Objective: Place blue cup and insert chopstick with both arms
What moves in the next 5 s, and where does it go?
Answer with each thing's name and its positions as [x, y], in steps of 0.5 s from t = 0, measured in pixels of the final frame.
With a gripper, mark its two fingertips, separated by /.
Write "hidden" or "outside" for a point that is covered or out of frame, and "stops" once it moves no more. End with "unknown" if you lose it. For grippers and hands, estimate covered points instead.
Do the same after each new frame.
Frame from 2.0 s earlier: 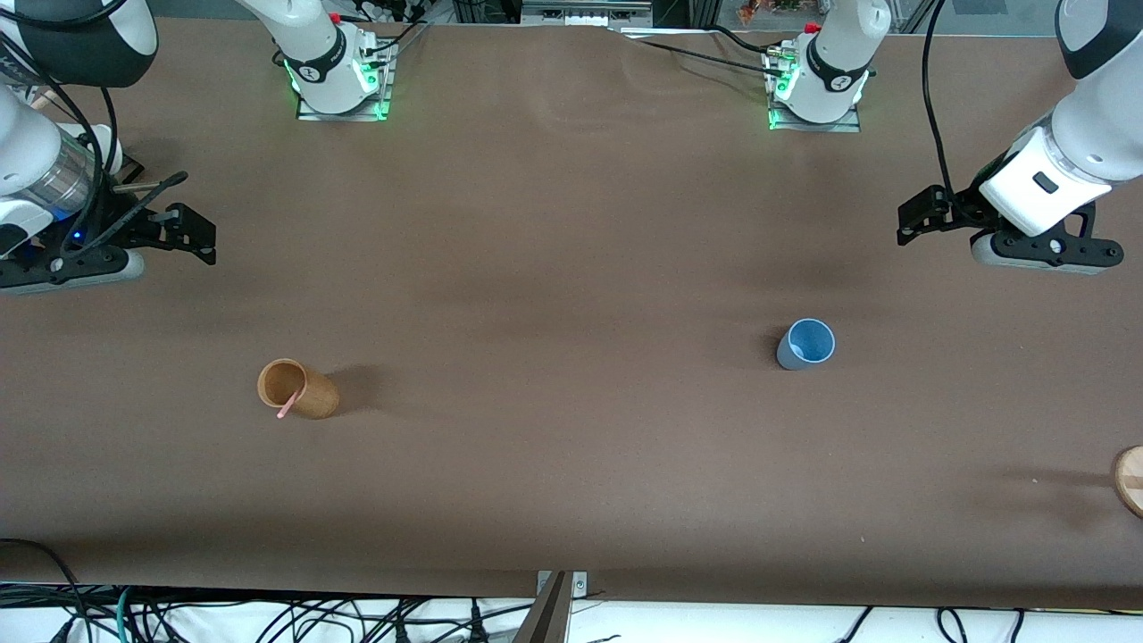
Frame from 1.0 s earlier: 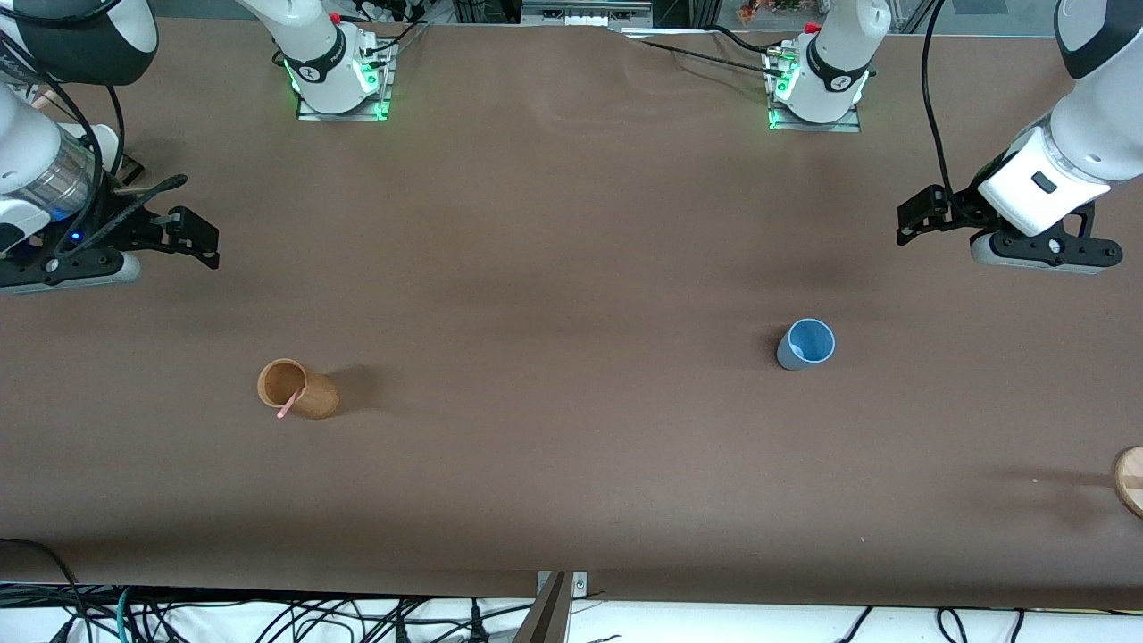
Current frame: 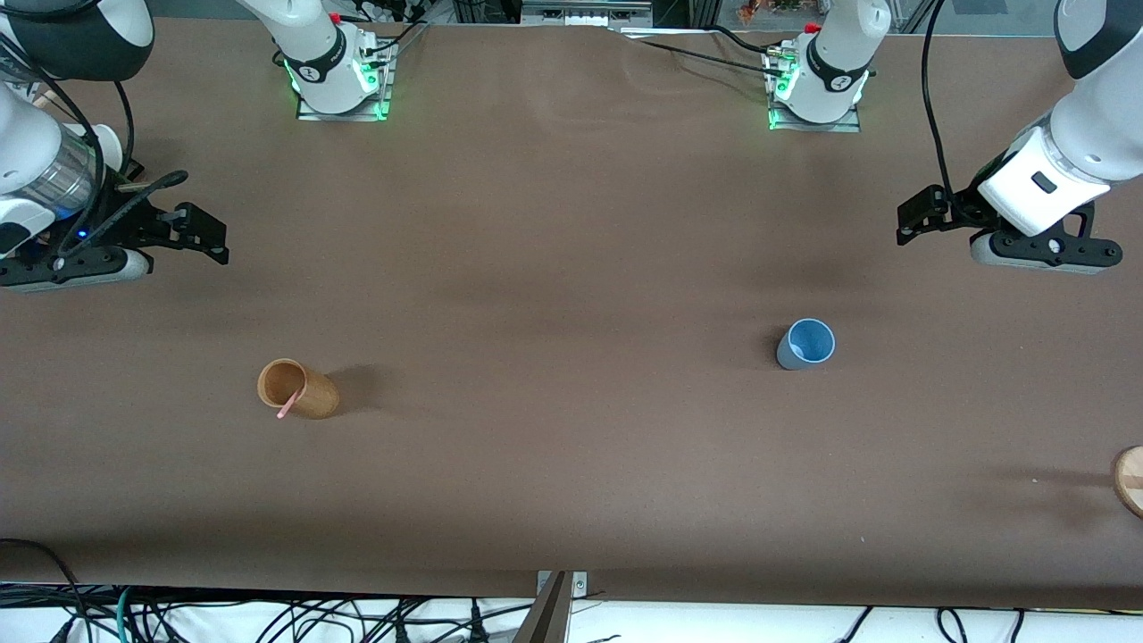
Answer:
blue cup: [805, 345] [805, 345] [805, 345] [805, 345] [805, 345] [805, 345] [805, 345] [805, 345] [805, 345] [805, 345] [738, 326]
robot's left gripper: [902, 237]/[968, 244] [901, 237]/[967, 244] [898, 237]/[964, 245] [896, 240]/[962, 248] [893, 240]/[959, 248] [896, 242]/[964, 250] [837, 296]/[898, 309] [810, 334]/[864, 347] [807, 342]/[854, 358] [809, 349]/[825, 354] [805, 352]/[807, 352]
robot's right gripper: [154, 267]/[223, 259] [154, 267]/[223, 259] [154, 268]/[223, 259] [154, 268]/[223, 259] [153, 268]/[222, 259] [150, 268]/[219, 260] [135, 268]/[207, 259] [193, 308]/[257, 291] [238, 380]/[296, 359] [256, 417]/[308, 395] [269, 421]/[309, 402]

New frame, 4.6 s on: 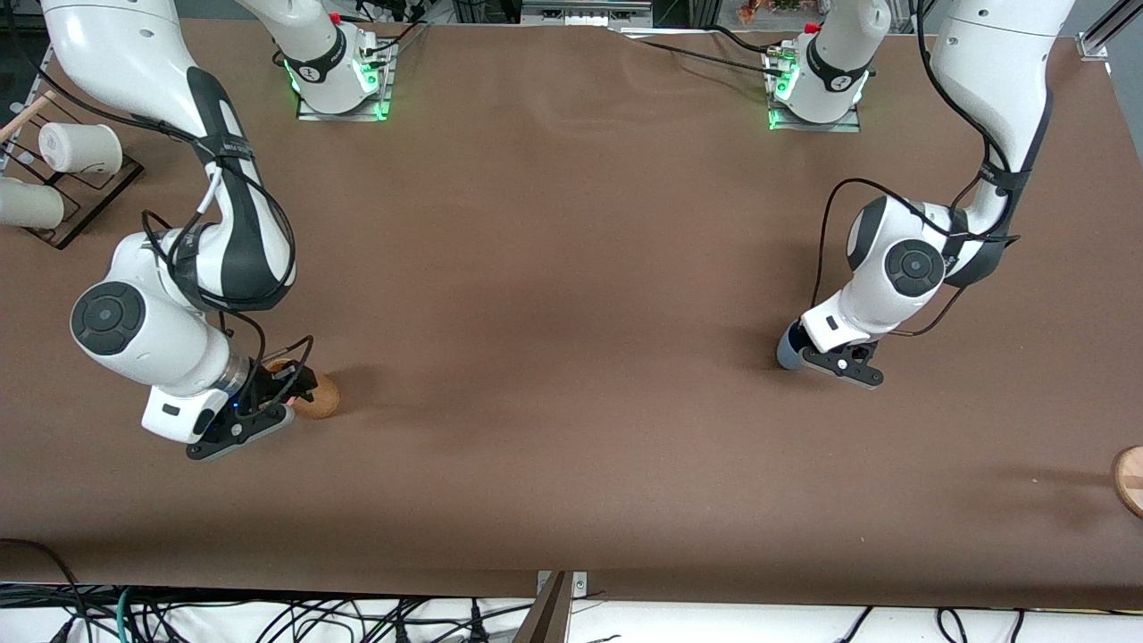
blue cup: [805, 345] [719, 320] [632, 296] [599, 283] [578, 272] stops
pink chopstick: hidden hidden hidden hidden hidden [280, 386] [300, 349] [445, 297] [548, 263] hidden hidden
robot's left gripper: [813, 350]/[821, 353] [788, 346]/[790, 347] [661, 301]/[663, 301] [585, 274]/[600, 274] [595, 261]/[644, 260] [669, 260]/[727, 262] [818, 283]/[887, 288] [907, 233]/[979, 243] [907, 240]/[978, 245] [914, 238]/[986, 243] [916, 240]/[987, 242]
robot's right gripper: [256, 421]/[307, 398] [273, 418]/[309, 401] [277, 415]/[304, 402] [278, 414]/[300, 403] [288, 408]/[293, 406] [271, 403]/[276, 401] [293, 357]/[298, 354] [449, 294]/[455, 292] [564, 275]/[570, 273] [590, 288]/[595, 287] [581, 293]/[586, 292]

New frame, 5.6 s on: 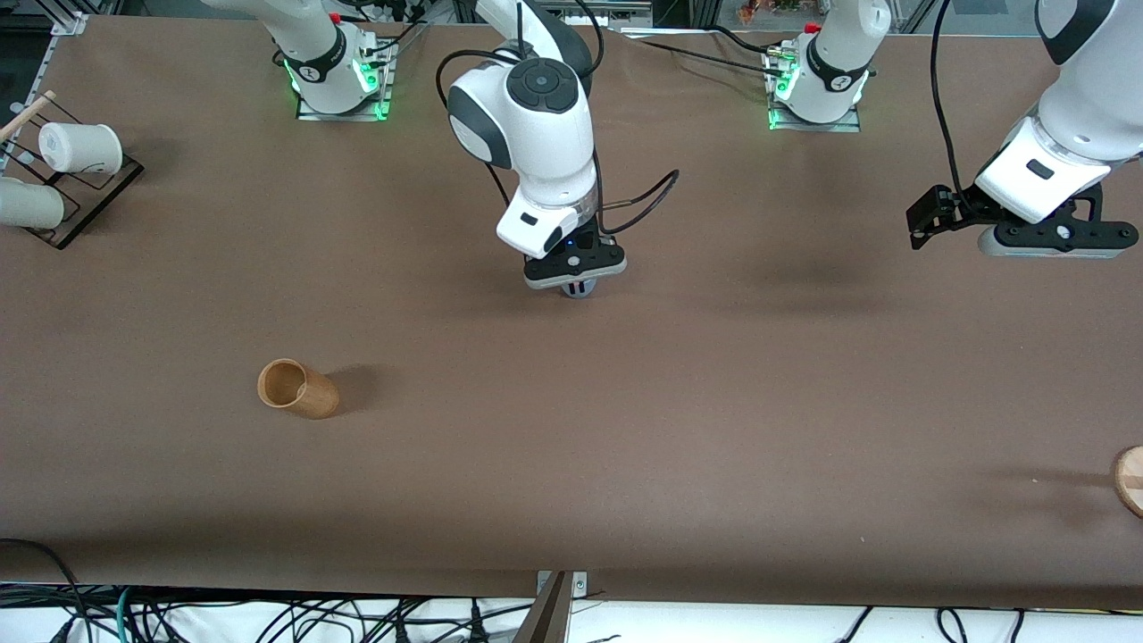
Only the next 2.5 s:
robot's right gripper: [574, 289]/[579, 288] [569, 279]/[574, 278] [576, 269]/[581, 268] [572, 274]/[586, 271] [541, 278]/[594, 270] [391, 296]/[454, 285]

